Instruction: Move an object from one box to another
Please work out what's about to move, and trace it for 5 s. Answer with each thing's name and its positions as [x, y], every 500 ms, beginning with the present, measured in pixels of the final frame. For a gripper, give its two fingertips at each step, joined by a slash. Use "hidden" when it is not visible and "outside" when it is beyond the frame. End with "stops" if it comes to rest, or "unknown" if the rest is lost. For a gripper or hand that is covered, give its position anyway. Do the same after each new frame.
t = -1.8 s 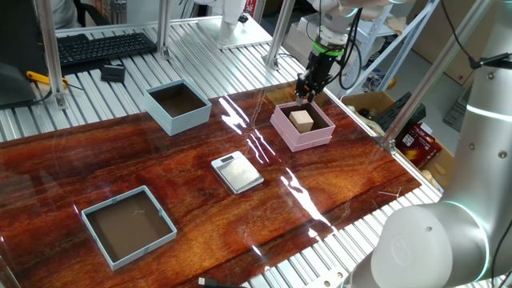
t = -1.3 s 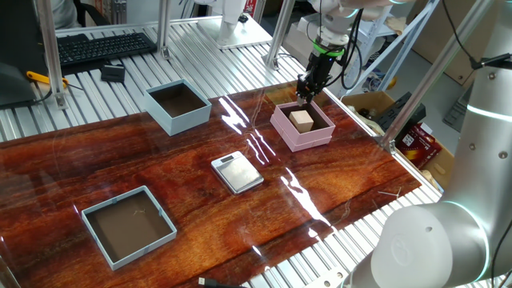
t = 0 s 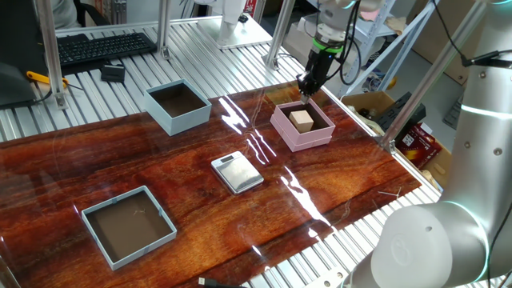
gripper: [304, 103]/[304, 103] [304, 103]/[304, 103] [304, 103]/[304, 103] [304, 103]/[304, 103] [301, 105]/[305, 104] [299, 107]/[303, 106] [294, 110]/[303, 108] [291, 112]/[305, 109] [288, 112]/[308, 108] stops

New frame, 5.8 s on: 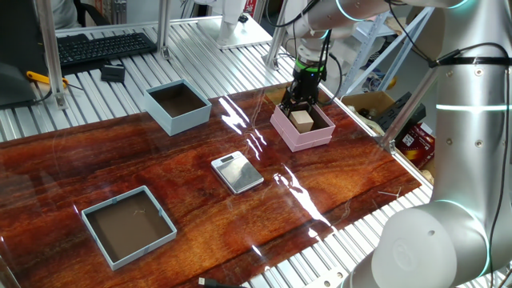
wooden block: [301, 122] [301, 122] [301, 122] [301, 121] [302, 119] [304, 116] [306, 112] [308, 107] [309, 103] [310, 98] [307, 97]
gripper: [287, 116]/[306, 112] [288, 116]/[304, 113] [290, 117]/[303, 114] [290, 115]/[303, 112] [291, 113]/[304, 110] [293, 109]/[306, 106] [296, 105]/[309, 102] [298, 101]/[312, 99] [299, 98]/[313, 95] [299, 91]/[313, 88] [296, 89]/[310, 87]

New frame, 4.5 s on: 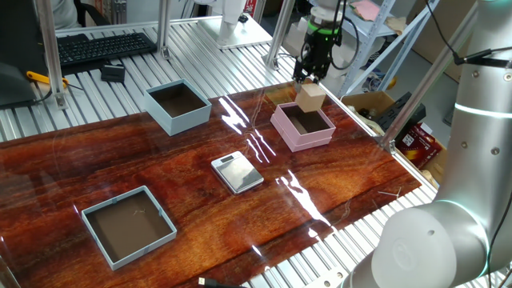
wooden block: [310, 98] [307, 97] [300, 96] [287, 96] [277, 97] [263, 98] stops
gripper: [297, 89]/[311, 87] [292, 88]/[306, 87] [282, 89]/[297, 88] [267, 89]/[283, 88] [254, 91]/[270, 90] [248, 92]/[265, 92] stops

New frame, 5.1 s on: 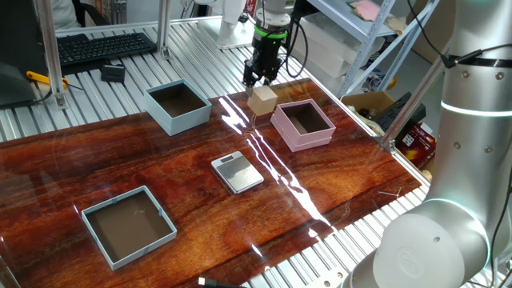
wooden block: [262, 101] [262, 101] [262, 101] [260, 100] [250, 96] [237, 95] [223, 96] [214, 94] stops
gripper: [250, 94]/[264, 90] [250, 94]/[263, 90] [250, 94]/[263, 90] [248, 94]/[262, 89] [237, 90]/[251, 86] [222, 89]/[237, 86] [210, 89]/[226, 86] [202, 87]/[219, 85] stops

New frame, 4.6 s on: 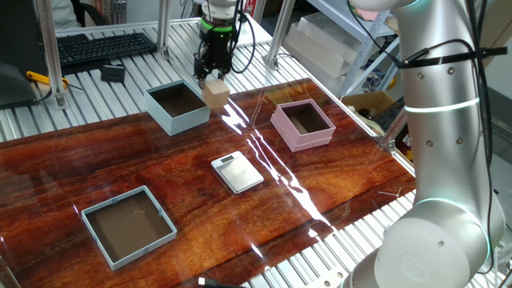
wooden block: [215, 94] [217, 94] [217, 94] [217, 94] [216, 94] [212, 94] [206, 96] [200, 96] [191, 93] [187, 96] [181, 99]
gripper: [203, 88]/[218, 84] [204, 89]/[217, 83] [204, 89]/[217, 83] [204, 89]/[217, 83] [203, 88]/[217, 84] [201, 88]/[215, 84] [192, 90]/[208, 87] [186, 88]/[202, 85] [178, 87]/[194, 84] [173, 90]/[190, 87] [169, 94]/[185, 89]

